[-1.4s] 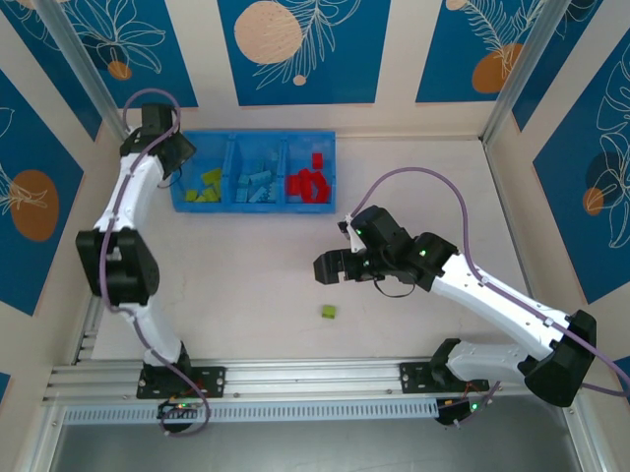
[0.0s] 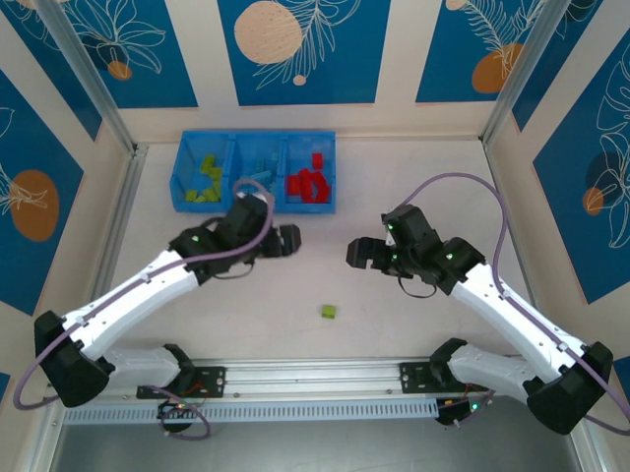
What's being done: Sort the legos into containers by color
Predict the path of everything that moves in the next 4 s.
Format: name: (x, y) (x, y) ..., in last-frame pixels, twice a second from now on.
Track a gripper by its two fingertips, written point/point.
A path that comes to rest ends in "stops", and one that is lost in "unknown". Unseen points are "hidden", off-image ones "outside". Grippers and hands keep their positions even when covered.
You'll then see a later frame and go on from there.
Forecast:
green lego brick: (329, 312) hidden hidden hidden hidden (208, 164) (205, 172) (204, 178) (204, 178)
robot's left gripper: (265, 238)/(294, 236) (304, 301)/(336, 311) (321, 306)/(336, 311) (322, 306)/(332, 309) (257, 231)/(267, 229) (187, 165)/(196, 160) (185, 164)/(201, 156) (176, 200)/(199, 192) (173, 248)/(210, 244)
robot's right gripper: (353, 254)/(384, 260) (366, 255)/(396, 264) (369, 258)/(399, 268) (369, 258)/(398, 268) (349, 259)/(373, 265) (339, 262)/(363, 265) (348, 257)/(375, 259) (408, 230)/(441, 240) (408, 226)/(440, 231)

